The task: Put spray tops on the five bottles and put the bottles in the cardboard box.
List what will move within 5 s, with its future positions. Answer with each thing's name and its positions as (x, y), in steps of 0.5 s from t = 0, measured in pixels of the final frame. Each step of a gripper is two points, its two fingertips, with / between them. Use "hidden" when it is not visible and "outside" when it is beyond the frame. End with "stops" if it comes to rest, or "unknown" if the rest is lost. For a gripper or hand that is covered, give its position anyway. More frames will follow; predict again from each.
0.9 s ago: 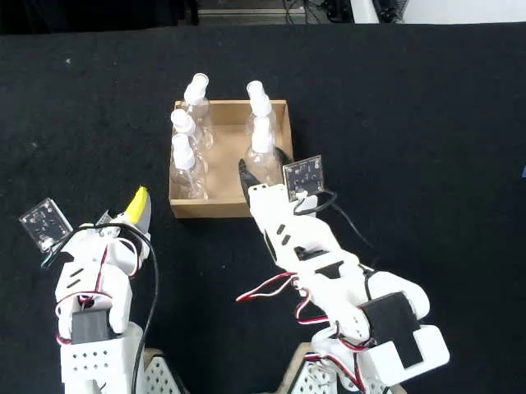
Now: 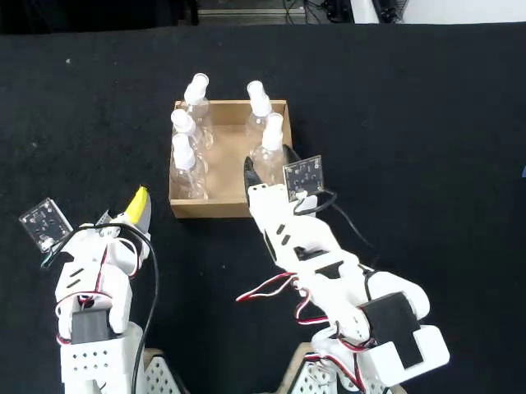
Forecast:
right gripper: (248, 157)/(284, 144) (239, 153)/(275, 140) (239, 154)/(274, 142) (240, 158)/(274, 146) (240, 158)/(274, 146) (243, 158)/(277, 145) (245, 157)/(280, 145) (246, 157)/(284, 144) (246, 158)/(288, 144) (245, 158)/(292, 144) (245, 149)/(294, 134)

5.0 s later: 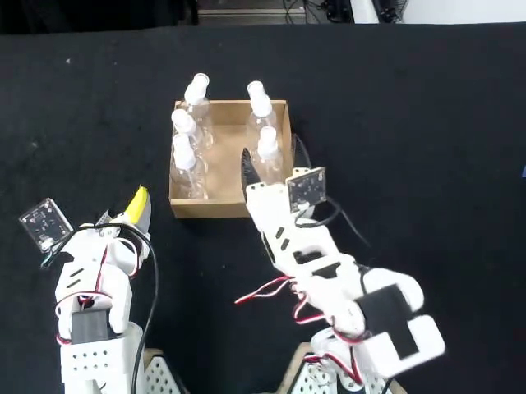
left gripper: (142, 186)/(148, 192) (142, 186)/(148, 192) (142, 186)/(148, 192) (130, 196)/(136, 201) (125, 213)/(129, 218) (131, 242)/(128, 245) (133, 261)/(129, 263) (134, 274)/(129, 276) stops
right gripper: (245, 149)/(294, 134) (233, 136)/(285, 121) (251, 116)/(309, 97) (305, 163)/(332, 156) (338, 208)/(346, 208) (338, 247)/(345, 247) (339, 268)/(345, 268) (340, 276)/(347, 276) stops

